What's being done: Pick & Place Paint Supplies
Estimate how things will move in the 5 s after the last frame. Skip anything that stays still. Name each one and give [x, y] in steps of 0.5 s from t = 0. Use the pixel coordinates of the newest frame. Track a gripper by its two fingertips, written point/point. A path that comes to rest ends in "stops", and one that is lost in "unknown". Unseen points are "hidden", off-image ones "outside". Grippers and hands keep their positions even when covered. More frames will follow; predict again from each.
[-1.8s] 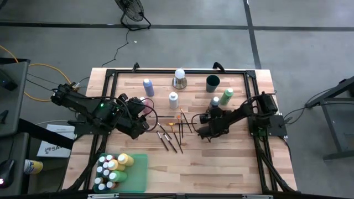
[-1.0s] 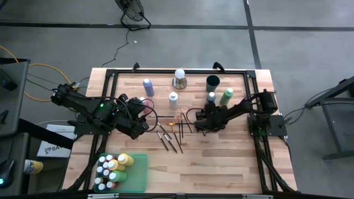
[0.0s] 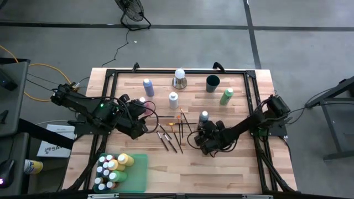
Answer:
dark gray paint bottle: [203, 120] [198, 121] [192, 121] [188, 120] [177, 121] [171, 121] stops
robot's left gripper: [142, 108]/[147, 116] [148, 111]/[151, 121] [170, 108]/[171, 118] [174, 106]/[173, 116] [169, 112]/[167, 122] [170, 115]/[168, 125] [176, 115]/[175, 124] [171, 116]/[170, 123] stops
robot's right gripper: [198, 129]/[203, 126] [195, 129]/[198, 125] [187, 131]/[189, 126] [184, 130]/[186, 125] [172, 136]/[174, 130] stops

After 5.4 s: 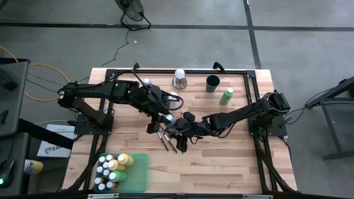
dark gray paint bottle: [173, 122] [173, 122] [163, 129] [147, 147] [133, 168] [128, 170] stops
robot's left gripper: [171, 118]/[171, 123] [171, 118]/[170, 123] [167, 121]/[166, 126] [148, 142]/[147, 148] [132, 163]/[131, 169] [127, 168]/[126, 174] [127, 169]/[125, 175] [127, 167]/[125, 175] [129, 164]/[127, 175] [140, 142]/[141, 153] [148, 126]/[150, 136]
robot's right gripper: [171, 135]/[172, 129] [170, 135]/[172, 129] [173, 139]/[175, 130] [177, 139]/[181, 131] [178, 139]/[183, 131] [178, 139]/[183, 131] [178, 139]/[183, 131] [178, 139]/[183, 131] [178, 139]/[183, 131] [195, 127]/[202, 122] [216, 119]/[225, 119]

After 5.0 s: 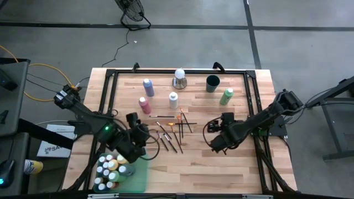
green paint bottle: [226, 97] [226, 97] [226, 97] [226, 97] [226, 96] [224, 96] [220, 103] [209, 120] [194, 126] [187, 120] [179, 117]
robot's left gripper: [148, 126]/[150, 136] [150, 120]/[153, 129] [150, 117]/[154, 126] [150, 117]/[154, 125] [150, 117]/[154, 125] [150, 117]/[154, 126] [150, 117]/[154, 126] [155, 121]/[157, 131] [171, 111]/[172, 122] [181, 101]/[181, 111] [184, 101]/[184, 111]
robot's right gripper: [216, 119]/[225, 119] [223, 109]/[233, 109] [220, 103]/[233, 102] [219, 95]/[233, 96] [221, 94]/[231, 95] [221, 95]/[227, 96] [217, 106]/[223, 105] [205, 123]/[209, 120] [191, 131]/[193, 125] [183, 125]/[184, 118] [177, 122]/[177, 115]

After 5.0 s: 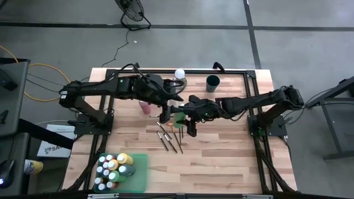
green paint bottle: [179, 117] [179, 117] [179, 118] [179, 118] [179, 118] [176, 120] [167, 128] [153, 144] [144, 154] [138, 158] [137, 158]
robot's left gripper: [184, 101]/[184, 111] [184, 103]/[184, 113] [184, 107]/[183, 117] [185, 109]/[184, 114] [184, 109]/[183, 114] [183, 110]/[182, 115] [173, 119]/[172, 124] [158, 140]/[158, 145] [143, 153]/[144, 158] [140, 154]/[141, 159] [139, 153]/[140, 158]
robot's right gripper: [177, 122]/[177, 115] [176, 122]/[177, 115] [176, 123]/[177, 116] [177, 123]/[177, 116] [177, 123]/[177, 116] [177, 125]/[177, 115] [182, 124]/[184, 114] [182, 121]/[186, 112] [185, 126]/[191, 119] [186, 136]/[192, 129] [184, 138]/[190, 132]

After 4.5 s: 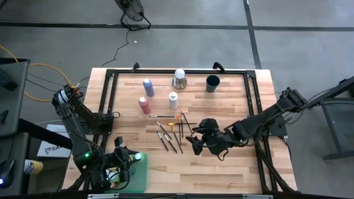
robot's left gripper: [140, 154]/[141, 159] [139, 153]/[140, 158] [140, 153]/[141, 157] [139, 152]/[141, 160] [139, 151]/[142, 162] [143, 133]/[146, 144] [144, 119]/[148, 129] stops
robot's right gripper: [186, 136]/[192, 129] [184, 138]/[190, 132] [184, 139]/[190, 132] [184, 139]/[190, 132] [184, 138]/[190, 131] [183, 131]/[190, 124] [186, 116]/[194, 107] [176, 111]/[183, 100] [168, 104]/[177, 95] [168, 105]/[173, 98] [169, 108]/[171, 104]

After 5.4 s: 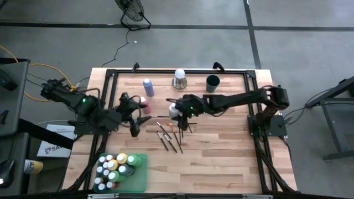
white paint bottle: [174, 110] [174, 120] [174, 121] [174, 122] [174, 122] [174, 122] [174, 123] [175, 125] [171, 128] [157, 137] [149, 149]
robot's left gripper: [148, 106]/[152, 117] [164, 107]/[164, 119] [173, 110]/[173, 122] [176, 114]/[176, 125] [177, 117]/[177, 124] [176, 118]/[176, 124] [176, 119]/[176, 125] [175, 121]/[175, 126] [167, 120]/[167, 126] [155, 130]/[154, 136] [141, 152]/[140, 157]
robot's right gripper: [171, 118]/[173, 112] [171, 126]/[172, 120] [172, 128]/[173, 122] [172, 129]/[173, 122] [172, 129]/[173, 123] [172, 129]/[174, 123] [172, 130]/[174, 123] [175, 136]/[176, 127] [179, 138]/[180, 129] [181, 138]/[183, 129] [181, 135]/[184, 128]

